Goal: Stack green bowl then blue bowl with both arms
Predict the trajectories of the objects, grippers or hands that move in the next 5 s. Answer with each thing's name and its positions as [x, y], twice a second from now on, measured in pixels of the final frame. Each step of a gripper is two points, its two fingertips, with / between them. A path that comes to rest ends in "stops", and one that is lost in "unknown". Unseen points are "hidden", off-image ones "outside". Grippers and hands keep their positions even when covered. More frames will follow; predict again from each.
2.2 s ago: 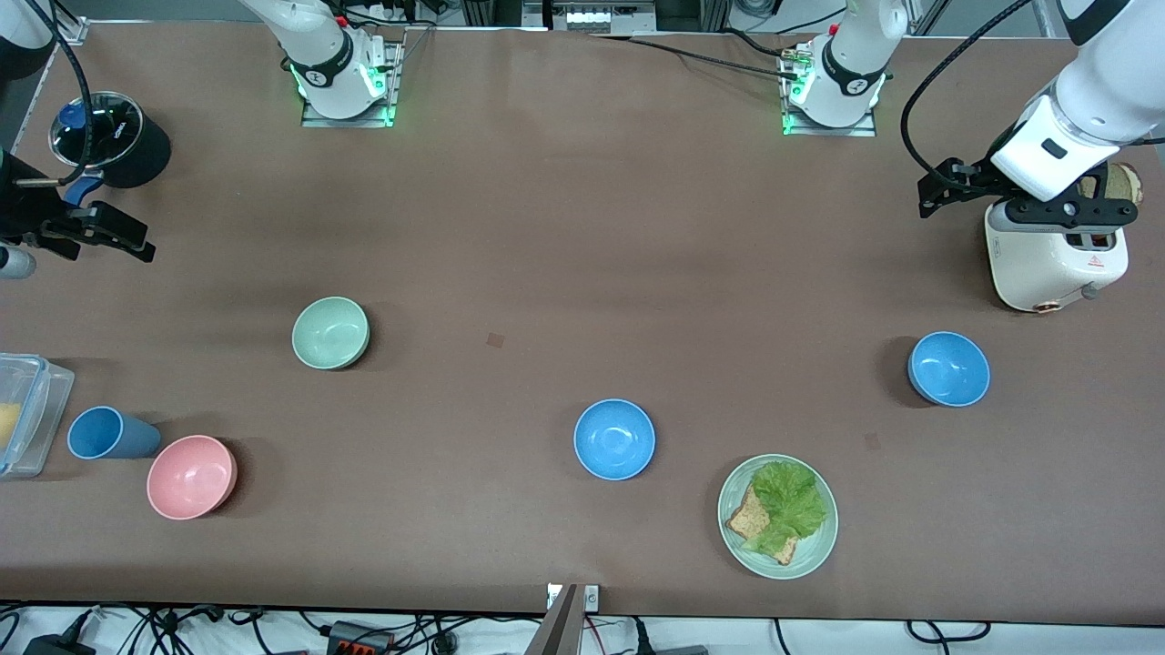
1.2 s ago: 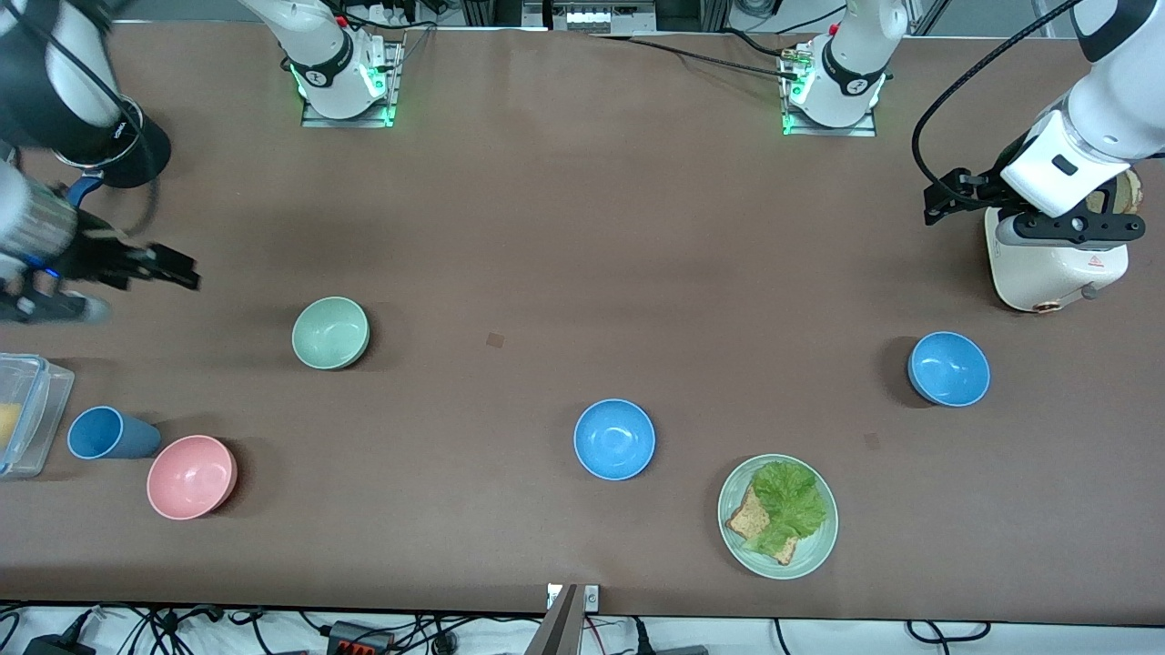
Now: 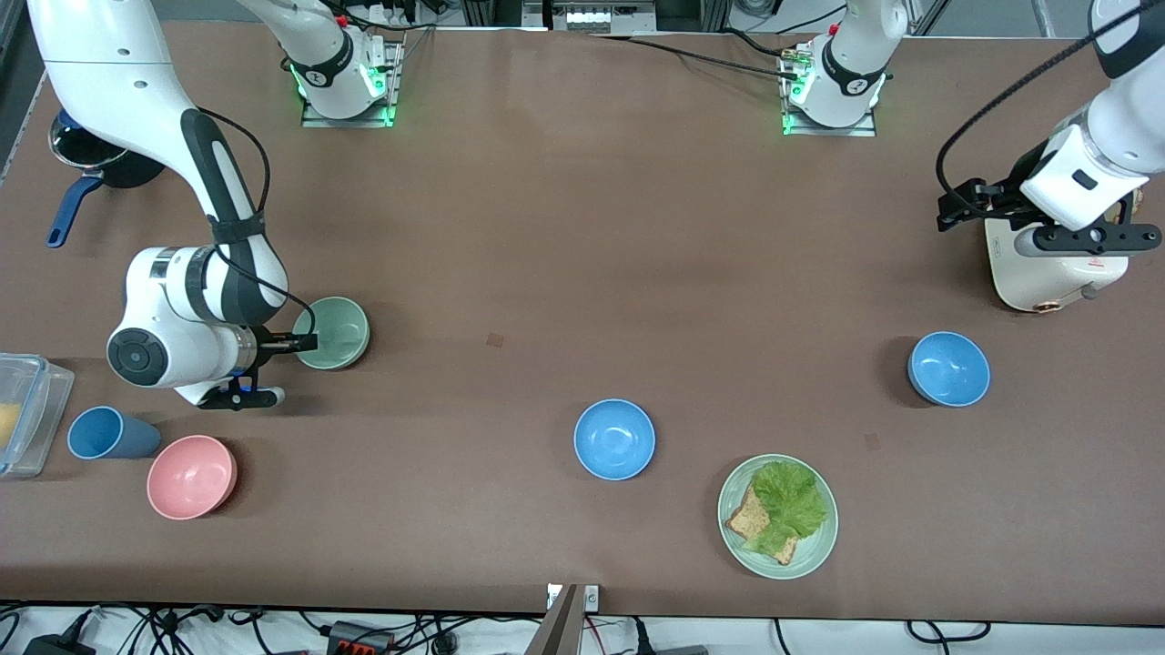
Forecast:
green bowl: [329, 333] [348, 335] [366, 338] [449, 322] [554, 300] [588, 299] stops
blue bowl: [948, 369] [948, 369] [948, 369] [948, 369] [948, 369] [948, 369] [945, 365] [927, 349] [862, 325] [741, 293] [668, 289]
robot's left gripper: [940, 226]/[1007, 225] [939, 233]/[1004, 232] [943, 277]/[1003, 274] [947, 330]/[1003, 329] [967, 353]/[1017, 353] [958, 360]/[993, 361] [973, 362]/[979, 362] [958, 358]/[961, 358] [928, 326]/[931, 327] [795, 298]/[797, 299] [634, 285]/[637, 286]
robot's right gripper: [263, 342]/[309, 340] [288, 339]/[305, 339] [319, 343]/[322, 342] [433, 324]/[436, 323] [529, 299]/[531, 299] [557, 302]/[560, 302] [538, 297]/[573, 299] [394, 333]/[453, 339] [245, 350]/[308, 361] [111, 342]/[181, 349] [50, 302]/[123, 306]

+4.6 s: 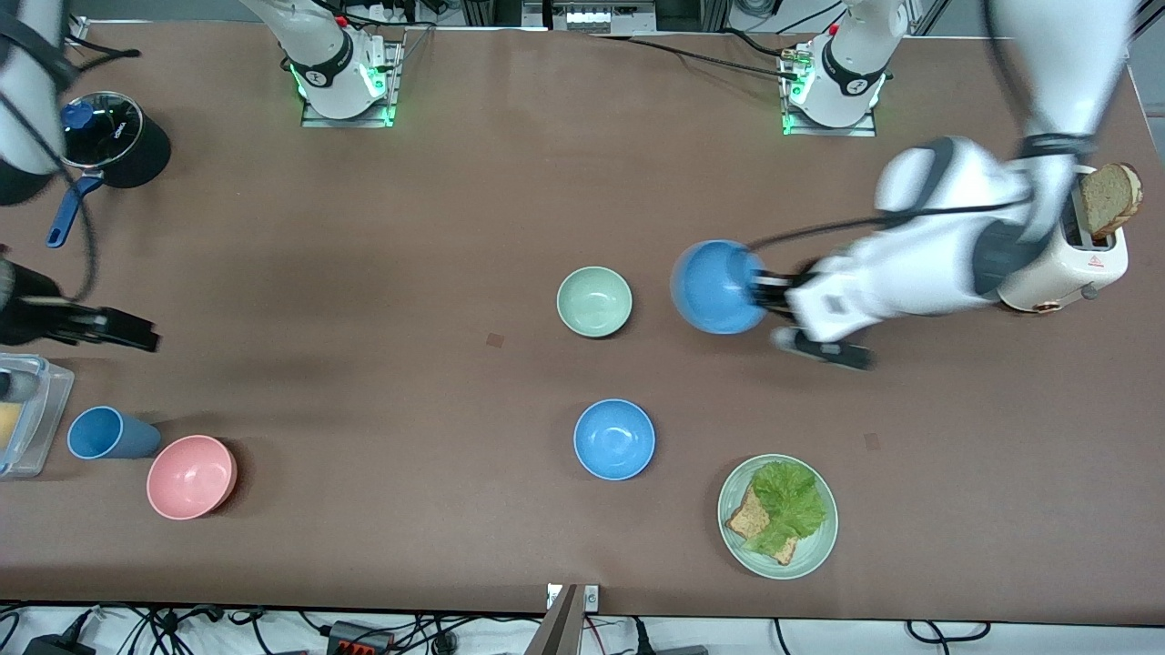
blue bowl: [719, 287] [656, 289] [595, 291] stops
robot's left gripper: [754, 299]/[757, 299] [633, 288]/[636, 289] [628, 302]/[630, 303] [624, 304]/[627, 305] [628, 308]/[630, 310] [629, 309]/[647, 317] [689, 321]/[723, 329] [752, 332]/[789, 345] [795, 334]/[846, 358] [866, 316]/[928, 327] [942, 271]/[1013, 274]
robot's right gripper: [85, 337]/[156, 344] [50, 294]/[123, 297] [69, 268]/[140, 271] [80, 253]/[148, 256] stops

